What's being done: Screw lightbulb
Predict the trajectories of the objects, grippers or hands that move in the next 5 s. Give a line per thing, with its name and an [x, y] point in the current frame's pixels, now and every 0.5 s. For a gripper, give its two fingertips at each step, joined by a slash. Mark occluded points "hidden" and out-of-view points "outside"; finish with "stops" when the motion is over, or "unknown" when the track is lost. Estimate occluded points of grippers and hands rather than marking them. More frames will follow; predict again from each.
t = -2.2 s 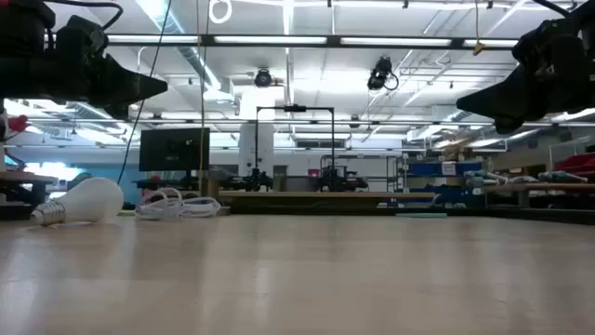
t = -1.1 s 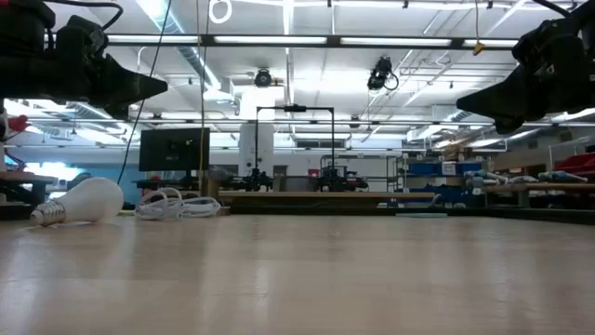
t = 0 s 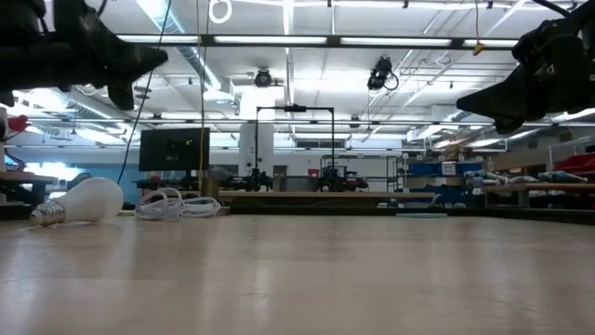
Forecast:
white lightbulb: [82, 202] [82, 202] [82, 202] [82, 202] [82, 202] [82, 202] [82, 202] [82, 202] [63, 202] [46, 202] [64, 202]
metal lamp base with socket: [206, 200] [206, 200] [206, 200] [205, 200] [204, 200] [207, 200] [213, 200] [261, 188] [303, 168] [309, 169] [305, 198]
robot's left gripper: [169, 59]/[168, 56] [186, 118]/[192, 113] [202, 152]/[211, 151] [220, 168]/[228, 171] [211, 177]/[218, 182] [204, 188]/[209, 192] [221, 186]/[221, 187] [263, 167]/[264, 167] [301, 138]/[301, 138] [305, 133]/[306, 133] [307, 164]/[308, 162]

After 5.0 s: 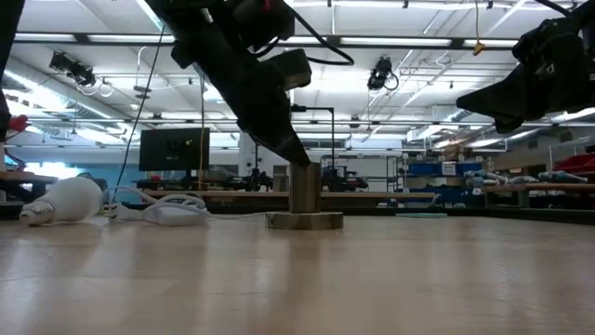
white lightbulb: [65, 202] [63, 202] [63, 202] [63, 202] [63, 202] [64, 202] [66, 202] [71, 202] [78, 187] [126, 128] [236, 53]
white power cord: [167, 209] [167, 209] [167, 209] [167, 209] [167, 209] [167, 209] [167, 209] [170, 209] [176, 209] [181, 209] [181, 209]
robot's left gripper: [308, 163]/[308, 162] [314, 110]/[319, 104] [194, 132]/[205, 128] [74, 122]/[86, 129] [32, 170]/[47, 176] [7, 186]/[38, 192] [20, 204]/[59, 210] [21, 221]/[59, 226] [44, 216]/[57, 218] [76, 137]/[85, 138] [229, 81]/[235, 76]

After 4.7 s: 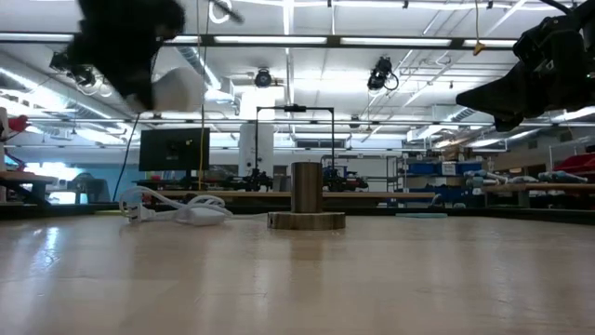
white lightbulb: [169, 91] [280, 28] [308, 28] [313, 39] [325, 100] [324, 114] [309, 107] [308, 111] [316, 120] stops
robot's left gripper: [144, 111]/[152, 109] [266, 61]/[271, 56] [305, 63]/[307, 54] [311, 72]/[311, 66] [327, 138]/[329, 134] [323, 148]/[325, 146] [301, 131]/[302, 127] [316, 150]/[317, 147] stops
robot's right gripper: [457, 99]/[456, 101] [456, 99]/[456, 100] [455, 82]/[454, 83] [471, 7]/[471, 8] [439, 37]/[436, 43] [348, 24]/[349, 47] [307, 31]/[307, 55] [301, 39]/[304, 61] [311, 55]/[314, 77] [317, 74]/[318, 93] [319, 5]/[319, 30]

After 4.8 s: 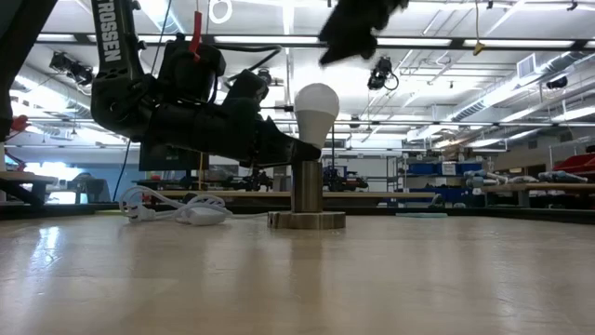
white lightbulb: [316, 120] [314, 120] [312, 120] [311, 120] [310, 120] [309, 121] [309, 123] [309, 124] [308, 126] [306, 127] [300, 126]
metal lamp base with socket: [307, 200] [307, 200] [307, 200] [306, 200] [306, 200] [306, 200] [305, 200] [304, 200] [299, 199] [293, 199] [287, 199]
robot's left gripper: [318, 153]/[319, 152] [319, 147]/[320, 145] [316, 151]/[316, 149] [315, 151]/[316, 149] [316, 152]/[316, 149] [316, 151]/[317, 148] [315, 153]/[317, 149] [315, 153]/[318, 146] [314, 158]/[316, 152] [302, 162]/[303, 156] [299, 159]/[299, 154]
robot's right gripper: [319, 37]/[320, 59] [319, 46]/[317, 65] [314, 84]/[309, 100] [309, 98]/[305, 113] [306, 100]/[301, 115] [306, 102]/[302, 116] [306, 104]/[302, 118] [309, 106]/[305, 119] [309, 107]/[305, 120] [305, 109]/[301, 122] [295, 105]/[292, 118]

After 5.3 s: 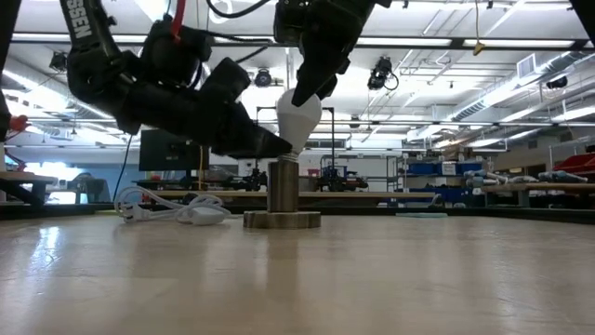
white lightbulb: [297, 125] [298, 125] [300, 126] [311, 130] [319, 134] [318, 136] [318, 138] [319, 138] [320, 136] stops
metal lamp base with socket: [283, 199] [288, 199] [294, 199] [307, 199] [317, 199] [317, 199] [317, 199] [318, 199] [319, 199] stops
robot's left gripper: [292, 151]/[292, 147] [267, 183]/[265, 182] [289, 196]/[289, 196] [300, 192]/[300, 192] stops
robot's right gripper: [295, 104]/[292, 118] [294, 104]/[291, 117] [302, 107]/[298, 120] [316, 113]/[311, 126] [315, 117]/[310, 130] [314, 123]/[309, 134] [313, 123]/[308, 133] [315, 100]/[301, 108] [327, 106]/[308, 111] [324, 105]/[313, 109] [324, 88]/[314, 103]

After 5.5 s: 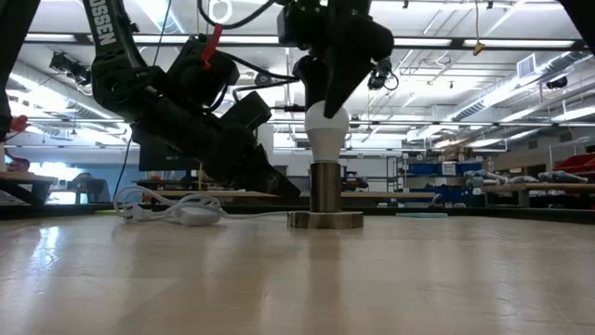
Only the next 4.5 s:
robot's left gripper: [299, 192]/[300, 192] [301, 189]/[302, 188] [300, 188]/[302, 188] [310, 207]/[310, 207] stops
robot's right gripper: [328, 116]/[308, 121] [330, 118]/[312, 122] [327, 117]/[311, 122] [328, 117]/[312, 122] [322, 118]/[328, 127] [312, 96]/[309, 104] [336, 103]/[312, 110] [339, 116]/[319, 122] [326, 112]/[333, 123] [336, 96]/[316, 102]

